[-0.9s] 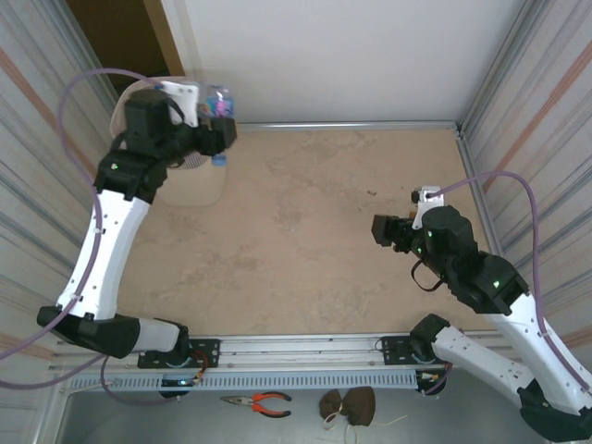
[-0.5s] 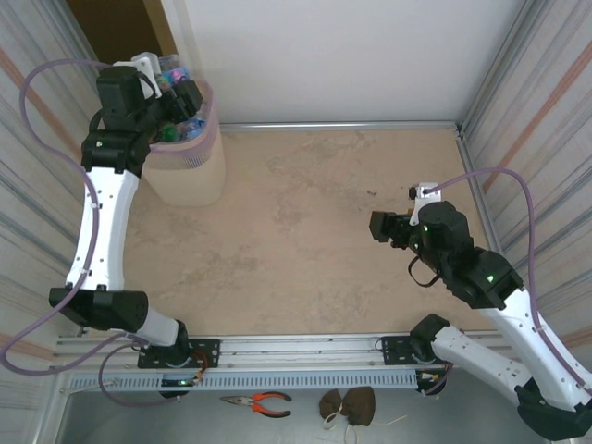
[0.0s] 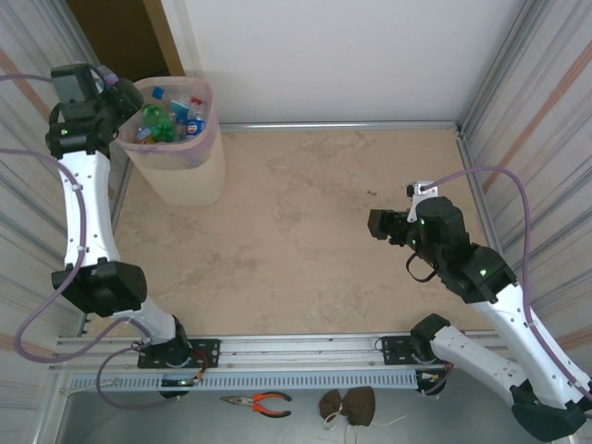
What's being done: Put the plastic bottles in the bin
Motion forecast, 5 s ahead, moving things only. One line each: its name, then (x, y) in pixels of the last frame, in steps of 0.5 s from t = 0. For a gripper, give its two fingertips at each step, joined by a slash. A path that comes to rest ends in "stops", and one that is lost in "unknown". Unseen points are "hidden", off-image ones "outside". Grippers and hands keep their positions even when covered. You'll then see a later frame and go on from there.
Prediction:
clear bottle with colorful label: (122, 101) (124, 115) (133, 116) (143, 122) (145, 132) (152, 139) stops
robot's left gripper: (111, 110)/(131, 93) (119, 125)/(133, 104) (131, 127)/(142, 102) (128, 129)/(139, 99) (126, 99)/(140, 77) (148, 122)/(163, 103) (144, 109)/(160, 91) (159, 147)/(181, 140) (189, 206)/(220, 210) (179, 216)/(210, 219) (185, 213)/(214, 216)
robot's right gripper: (375, 211)/(406, 211) (375, 212)/(404, 212) (376, 213)/(405, 214) (378, 214)/(407, 215) (378, 214)/(407, 215) (376, 214)/(405, 214) (376, 214)/(405, 214) (385, 207)/(422, 209) (394, 216)/(430, 216) (409, 220)/(442, 226) (397, 209)/(428, 213)

